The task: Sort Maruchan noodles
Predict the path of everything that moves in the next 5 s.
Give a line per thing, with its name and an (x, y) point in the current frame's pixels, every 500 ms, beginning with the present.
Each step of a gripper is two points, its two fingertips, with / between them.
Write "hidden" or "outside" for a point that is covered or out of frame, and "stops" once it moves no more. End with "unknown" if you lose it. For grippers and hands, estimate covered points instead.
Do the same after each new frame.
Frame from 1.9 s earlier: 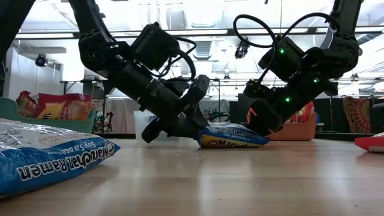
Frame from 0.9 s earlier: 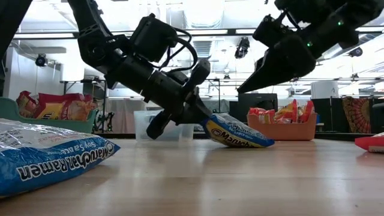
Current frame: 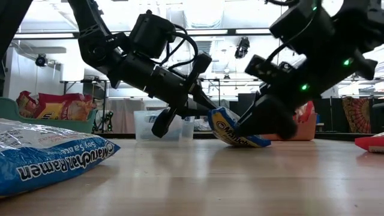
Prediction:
blue and yellow Maruchan ramen packet: (238, 130) (236, 128) (235, 124) (232, 116) (227, 113) (221, 112) (215, 108) (214, 107) (213, 106) (211, 106) (202, 99)
robot's left gripper: (218, 110)/(218, 110) (218, 110)/(218, 110) (219, 110)/(220, 108) (219, 93)/(220, 91) (214, 81)/(218, 74) (200, 79)/(207, 64) (193, 48)/(193, 36) (201, 72)/(202, 64) (206, 79)/(208, 75) (207, 78)/(207, 78) (205, 70)/(205, 70)
robot's right gripper: (234, 135)/(237, 127) (226, 124)/(233, 116) (228, 120)/(228, 120) (224, 107)/(224, 106) (222, 108)/(222, 108) (220, 110)/(220, 110) (218, 92)/(218, 92) (217, 92)/(217, 92) (216, 91)/(216, 91) (216, 89)/(216, 91) (226, 73)/(224, 84)

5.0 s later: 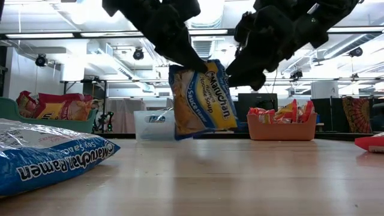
blue and yellow Maruchan ramen packet: (202, 99) (178, 79) (166, 84) (162, 86) (163, 101) (162, 114) stops
red-orange Maruchan ramen packet: (377, 143) (377, 143) (377, 143) (377, 143) (377, 143) (377, 143) (377, 143) (377, 143) (377, 143) (377, 143) (337, 141)
robot's left gripper: (205, 70)/(205, 70) (186, 58)/(186, 58) (169, 59)/(169, 59) (168, 69)/(168, 69) (171, 86)/(171, 86) (169, 87)/(167, 88) (166, 93)/(165, 93) (177, 59)/(178, 59) (192, 30)/(192, 29) (193, 39)/(193, 38) (196, 37)/(196, 35)
robot's right gripper: (226, 73)/(224, 84) (239, 45)/(236, 58) (238, 53)/(235, 65) (237, 55)/(234, 66) (237, 55)/(235, 66) (237, 55)/(235, 66) (237, 55)/(235, 66) (264, 82)/(265, 94) outside outside (321, 111)/(321, 111)

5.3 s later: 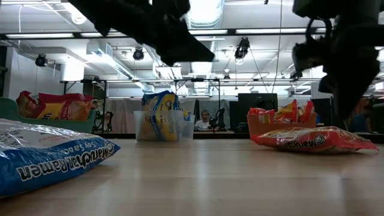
red-orange Maruchan ramen packet: (314, 140) (299, 139) (284, 139) (272, 138) (273, 138) (276, 137) (277, 136) (277, 136) (275, 136) (272, 136) (271, 135)
robot's left gripper: (211, 57)/(211, 56) (225, 79)/(225, 78) (237, 98)/(238, 98) (249, 123)/(250, 123) (248, 127)/(249, 128) (250, 142)/(251, 142) (247, 145)/(248, 146) stops
robot's right gripper: (345, 118)/(345, 118) (305, 126)/(305, 126) (303, 117)/(303, 117) (288, 114)/(288, 115) (288, 113)/(297, 122) (284, 123)/(297, 142) (273, 114)/(284, 136) (272, 115)/(283, 136) (267, 123)/(280, 143) (253, 124)/(263, 145) (256, 130)/(262, 141)

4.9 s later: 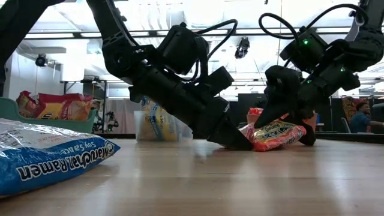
red-orange Maruchan ramen packet: (272, 135) (267, 126) (257, 106) (255, 82) (259, 65) (273, 69) (276, 95) (274, 113) (272, 116) stops
robot's left gripper: (247, 146)/(248, 146) (248, 133)/(249, 133) (223, 92)/(223, 92) (185, 24)/(185, 24) (175, 23)/(175, 23) (179, 9)/(180, 9) (183, 18)/(184, 18) (187, 17)/(187, 18) stops
robot's right gripper: (256, 129)/(262, 142) (256, 125)/(258, 128) (252, 100)/(253, 103) (247, 76)/(249, 78) (255, 63)/(257, 63) (274, 67)/(276, 67) (272, 94)/(274, 94) (272, 118)/(274, 117) (269, 122)/(271, 121) (268, 119)/(270, 118) (266, 118)/(272, 117)

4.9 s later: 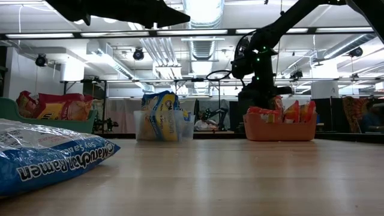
robot's left gripper: (188, 18)/(188, 18) (189, 23)/(189, 23) (190, 37)/(191, 36) (191, 35)/(191, 35) (188, 41)/(189, 39) (91, 40)/(90, 36) outside outside outside outside (21, 88)/(21, 88)
robot's right gripper: (266, 119)/(271, 118) (260, 92)/(270, 91) (245, 50)/(251, 57) (264, 53)/(263, 63) (270, 49)/(267, 57) (268, 33)/(264, 40) (268, 35)/(265, 41) (268, 35)/(265, 42) (267, 36)/(264, 45) stops

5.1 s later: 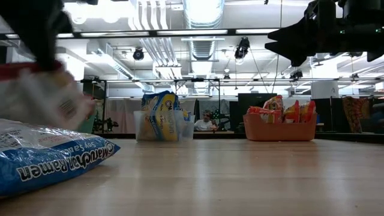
dark red and yellow noodle packet: (41, 98) (70, 116) (100, 133) (119, 140) (131, 139) (144, 138) (149, 137) (148, 137) (148, 137) (148, 136) (153, 133)
robot's left gripper: (49, 72)/(49, 72) (102, 24)/(102, 24) (113, 48)/(113, 48) (121, 130)/(121, 130) (156, 114)/(156, 114) (132, 114)/(132, 114) (128, 125)/(128, 125) (130, 124)/(130, 124) (133, 92)/(133, 90) (130, 98)/(136, 91) (132, 112)/(147, 102)
robot's right gripper: (267, 37)/(264, 46) (265, 42)/(263, 51) (260, 60)/(259, 67) (260, 60)/(259, 67) (260, 59)/(259, 68) (249, 74)/(254, 86) (224, 102)/(230, 112) (195, 103)/(199, 109) (184, 100)/(185, 103) (173, 133)/(174, 133) (181, 150)/(181, 150)

